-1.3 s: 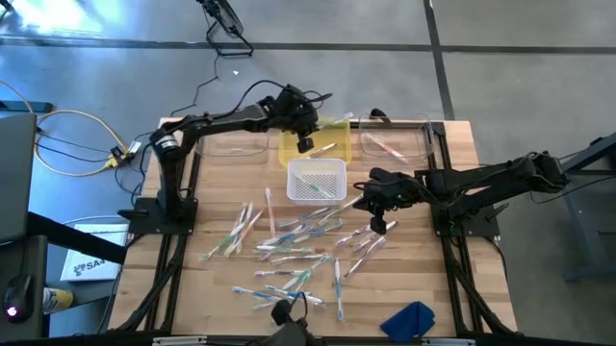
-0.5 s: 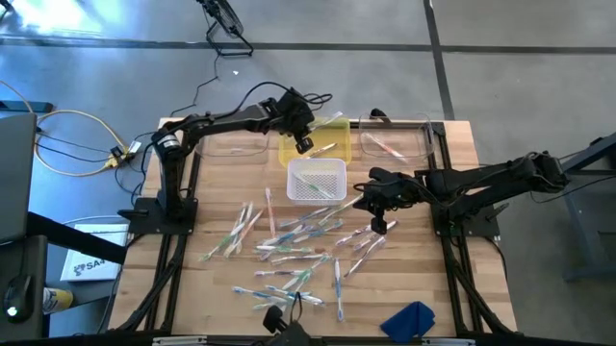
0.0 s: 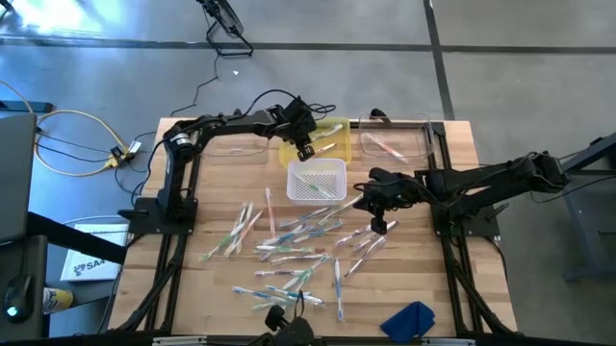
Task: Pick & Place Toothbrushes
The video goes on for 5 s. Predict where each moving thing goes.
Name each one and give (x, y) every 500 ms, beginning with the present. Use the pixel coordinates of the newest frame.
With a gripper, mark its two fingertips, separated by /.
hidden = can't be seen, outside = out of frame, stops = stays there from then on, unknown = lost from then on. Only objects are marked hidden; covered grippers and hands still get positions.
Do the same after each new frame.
robot's left gripper: (309, 141)/(310, 142) (309, 141)/(309, 142) (307, 138)/(309, 143) (315, 137)/(316, 139) (314, 132)/(314, 132) (308, 149)/(308, 149) (314, 150)/(314, 150) (319, 146)/(319, 146) (325, 154)/(325, 154) (300, 157)/(300, 157) (267, 169)/(267, 169)

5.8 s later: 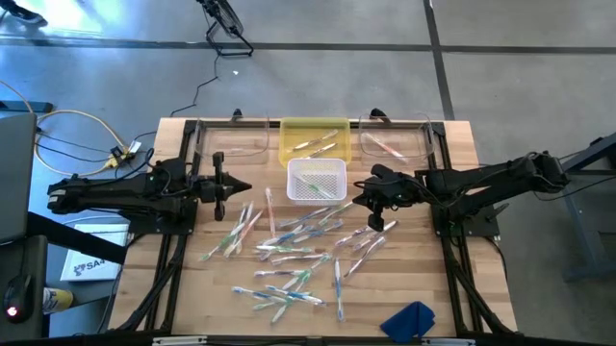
robot's left gripper: (252, 187)/(252, 187) (252, 186)/(252, 186) (252, 191)/(252, 191) (254, 193)/(254, 195) (264, 212)/(262, 217) (272, 228)/(271, 231) (285, 235)/(284, 237) (284, 240)/(280, 247) (285, 246)/(281, 253) stops

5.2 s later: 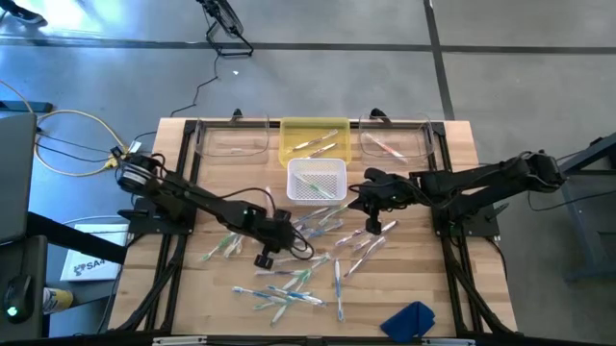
green wrapped toothbrush: (285, 247) (294, 226) (303, 196) (309, 179) (310, 180) (311, 181) (314, 182) stops
robot's left gripper: (287, 246)/(287, 247) (294, 222)/(293, 223) (307, 185)/(306, 186) (319, 174)/(318, 175) (325, 176)/(325, 177) (326, 171)/(326, 178) (330, 166)/(330, 176) (331, 169)/(329, 179) (314, 166)/(314, 177) (293, 175)/(293, 187) (275, 181)/(275, 193)

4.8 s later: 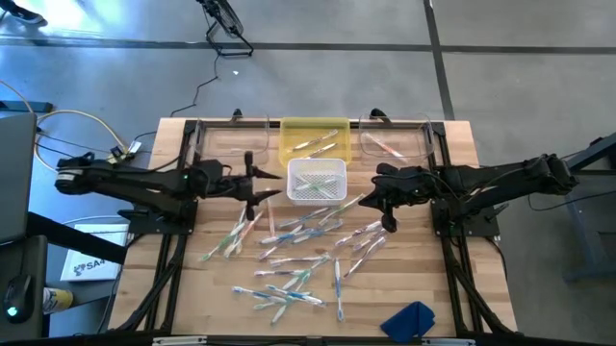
red wrapped toothbrush: (244, 233) (244, 233) (244, 233) (244, 233) (244, 233) (244, 233) (244, 233) (244, 233) (244, 233) (249, 224) (255, 215)
green wrapped toothbrush: (223, 242) (223, 242) (223, 242) (223, 242) (223, 242) (223, 242) (223, 242) (223, 242) (223, 242) (219, 235) (215, 229)
robot's left gripper: (282, 179)/(282, 191) (266, 182)/(266, 194) (257, 184)/(257, 196) (257, 186)/(257, 198) (253, 207)/(250, 218) (255, 209)/(254, 219) (253, 214)/(254, 223) (255, 215)/(257, 224) (255, 217)/(257, 225) (257, 220)/(257, 221) (271, 216)/(271, 217)

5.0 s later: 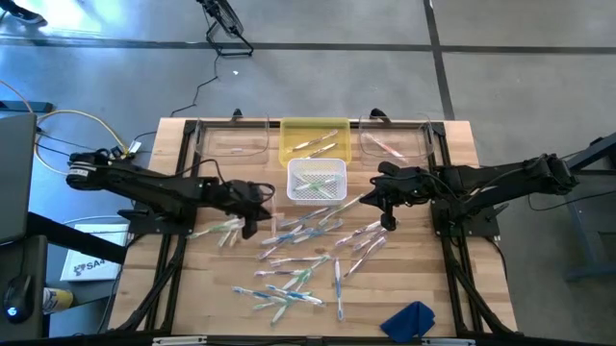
red wrapped toothbrush: (253, 215) (272, 202) (290, 187) (305, 177) (309, 177) (312, 178) (318, 178) stops
robot's left gripper: (271, 216)/(271, 217) (278, 200)/(278, 201) (296, 190)/(296, 191) (308, 174)/(308, 176) (311, 176)/(310, 177) (316, 175)/(316, 177) (320, 176)/(320, 177) (322, 176)/(322, 177) (322, 176)/(322, 178) (322, 175)/(322, 179) (318, 169)/(318, 183)
robot's right gripper: (360, 201)/(360, 200) (356, 198)/(356, 198) (347, 190)/(347, 190) (325, 194)/(325, 185) (311, 185)/(313, 170) (309, 187)/(311, 173) (309, 187)/(311, 173) (309, 184)/(310, 176) stops

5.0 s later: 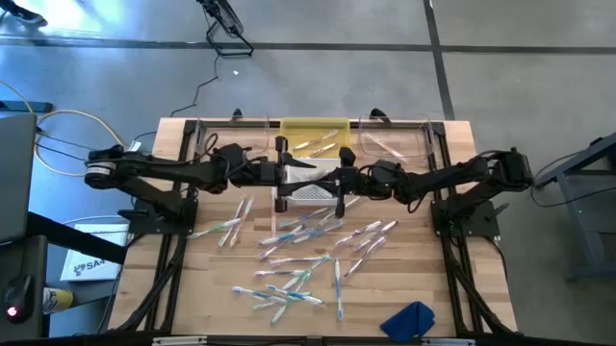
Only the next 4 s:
red wrapped toothbrush: (318, 182) (346, 156) (369, 137) (384, 126) (386, 131) (387, 139) stops
robot's left gripper: (317, 169)/(317, 182) (304, 169)/(304, 182) (301, 170)/(300, 183) stops
robot's right gripper: (311, 179)/(311, 179) (343, 154)/(343, 154) (375, 134)/(375, 134) (395, 131)/(395, 131) (398, 140)/(398, 140) (396, 146)/(398, 145) (391, 145)/(398, 139) (373, 138)/(376, 135) (357, 157)/(357, 155)

